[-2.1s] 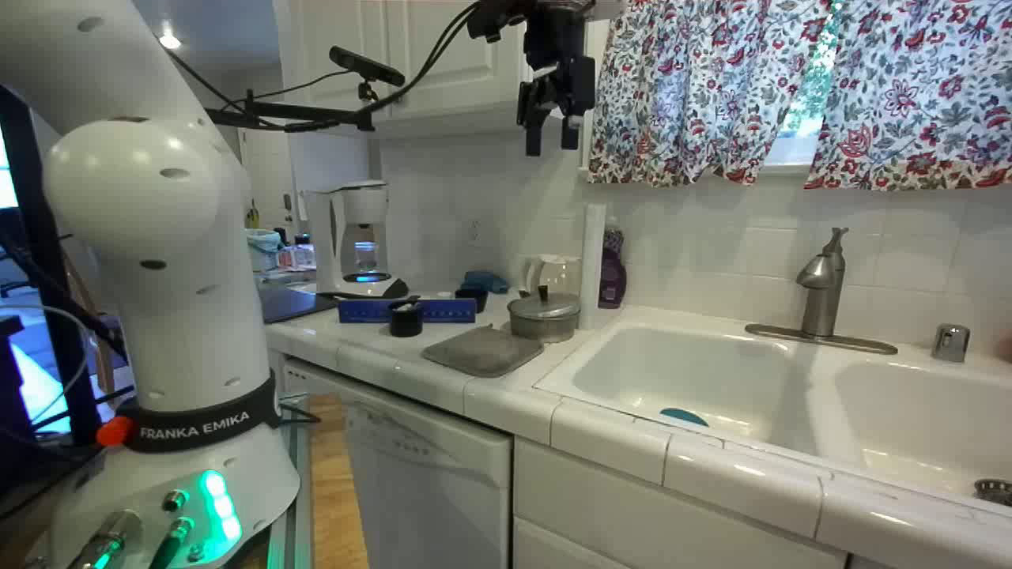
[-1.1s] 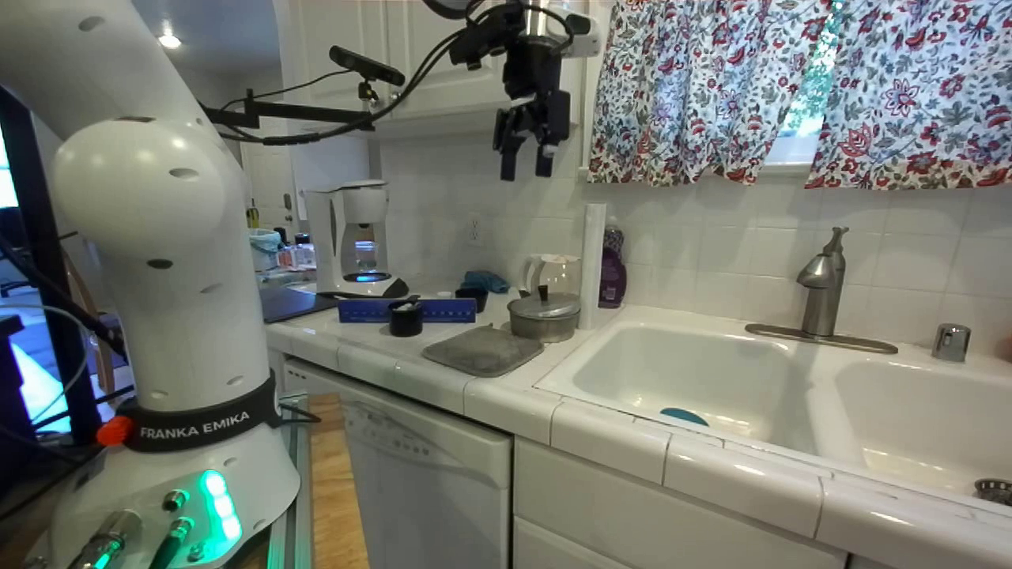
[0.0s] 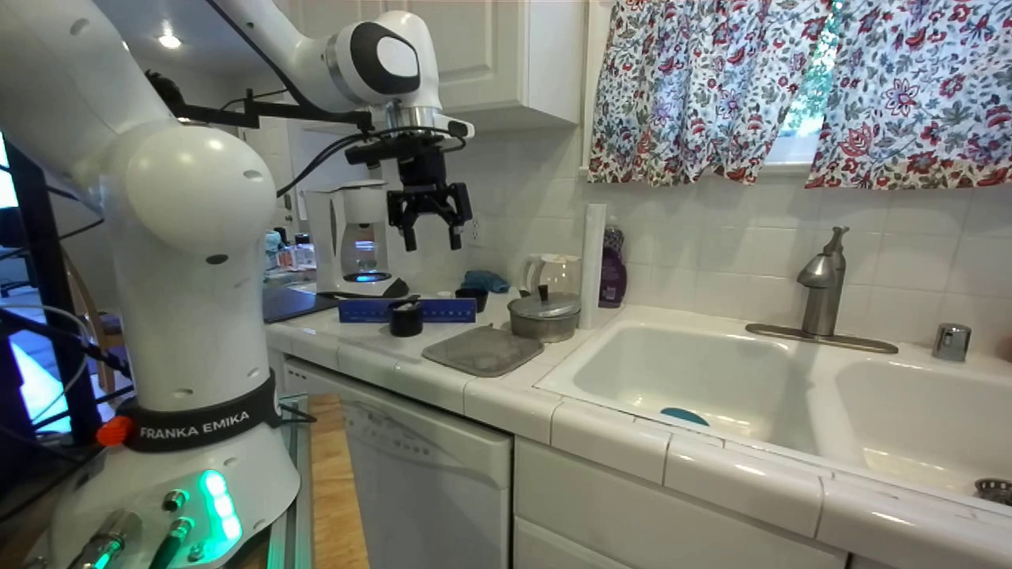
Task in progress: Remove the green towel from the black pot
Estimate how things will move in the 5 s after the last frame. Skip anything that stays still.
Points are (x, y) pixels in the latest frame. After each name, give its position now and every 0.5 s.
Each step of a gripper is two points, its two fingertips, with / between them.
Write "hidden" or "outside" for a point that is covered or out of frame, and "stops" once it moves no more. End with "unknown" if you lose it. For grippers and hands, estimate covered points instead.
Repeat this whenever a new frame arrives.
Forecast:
gripper: (457, 248)/(416, 250) (434, 255)/(394, 254) (427, 260)/(388, 258) (425, 262)/(386, 260) (413, 277)/(376, 275) (403, 286)/(379, 284) (410, 291)/(388, 289) (411, 297)/(394, 295) (412, 305)/(393, 302) stops

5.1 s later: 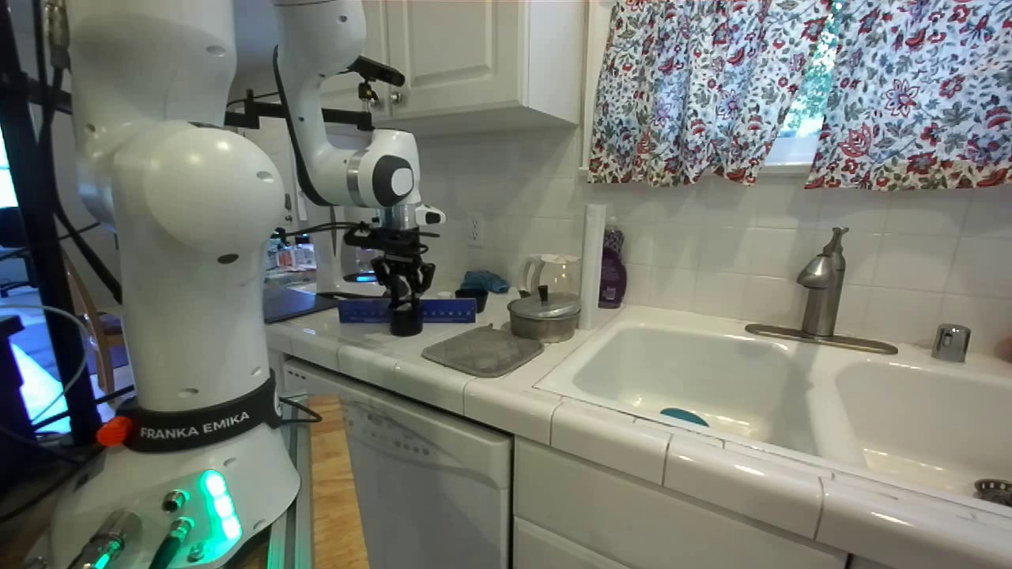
small black pot: (406, 319) (405, 319) (403, 319) (396, 312) (391, 302) (391, 294) (404, 278) (416, 269) (409, 274) stops
gripper: (416, 306)/(398, 303) (416, 311)/(400, 309) (412, 314)/(405, 313) (405, 309)/(404, 309) (396, 294)/(395, 294) (399, 282)/(398, 282) (404, 270)/(403, 270) (421, 256)/(420, 255) (425, 266)/(424, 265) (405, 266)/(404, 265) (418, 264)/(417, 264)

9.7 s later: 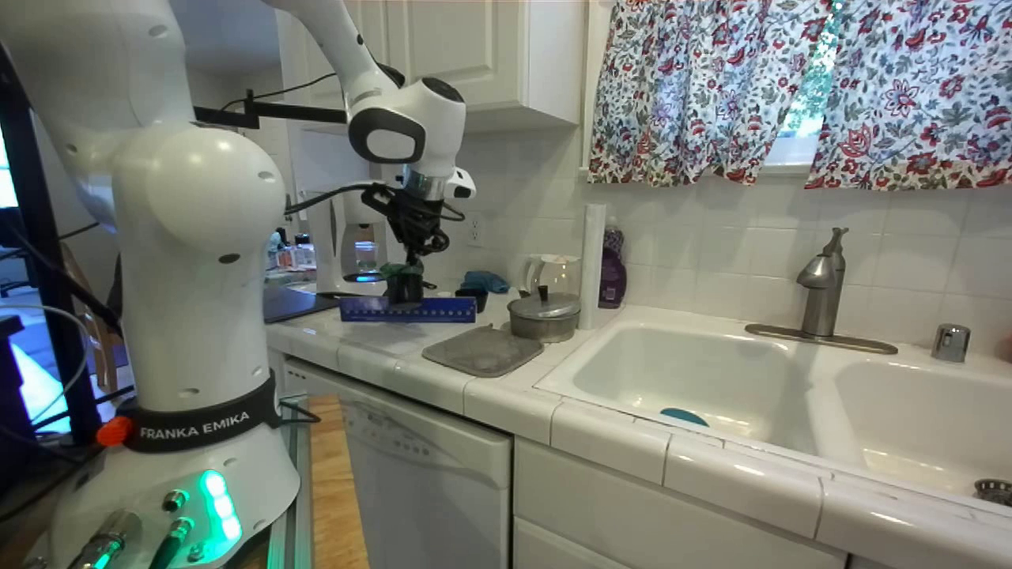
small black pot: (405, 288) (406, 290) (407, 292) (408, 293) (411, 287) (410, 283) (410, 286) (419, 284) (410, 288) (404, 298) (418, 318)
gripper: (414, 263)/(413, 263) (410, 274)/(409, 273) (408, 276)/(407, 275) (408, 270)/(407, 269) (394, 260)/(393, 260) (410, 253)/(408, 253) (402, 249)/(401, 248) (415, 250)/(414, 249) (410, 252)/(409, 251) (406, 254)/(405, 253) (401, 246)/(400, 245)

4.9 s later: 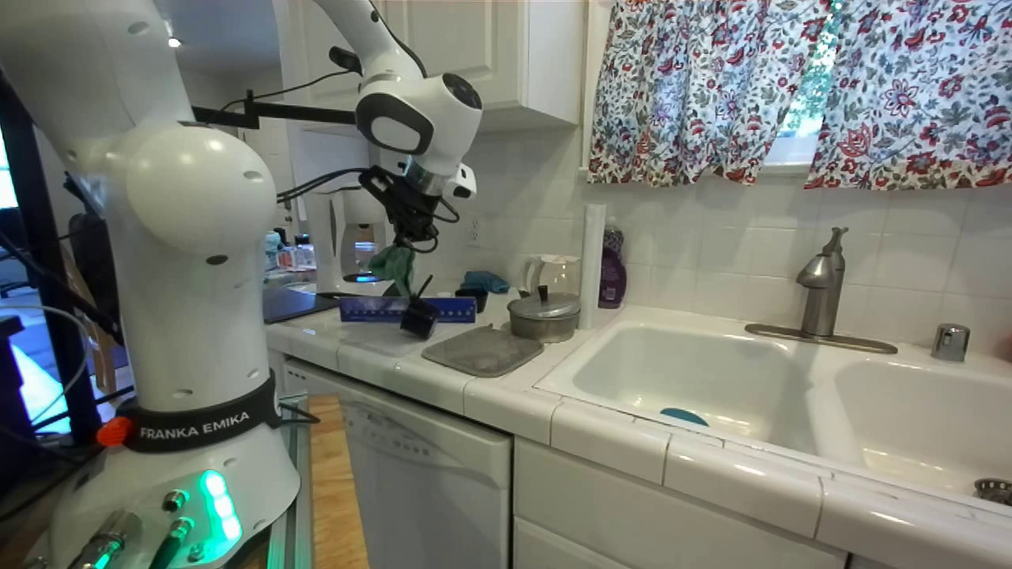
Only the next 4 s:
green towel: (392, 269) (391, 269) (396, 246) (403, 225) (426, 256) (448, 287) (461, 310) (470, 329) (476, 343)
gripper: (401, 245)/(400, 244) (399, 246)/(398, 245) (383, 214)/(382, 213) (406, 198)/(405, 198) (447, 227)/(446, 226) (456, 261)/(455, 261) (474, 279)/(472, 279) (475, 270)/(454, 269) (439, 245)/(407, 238)

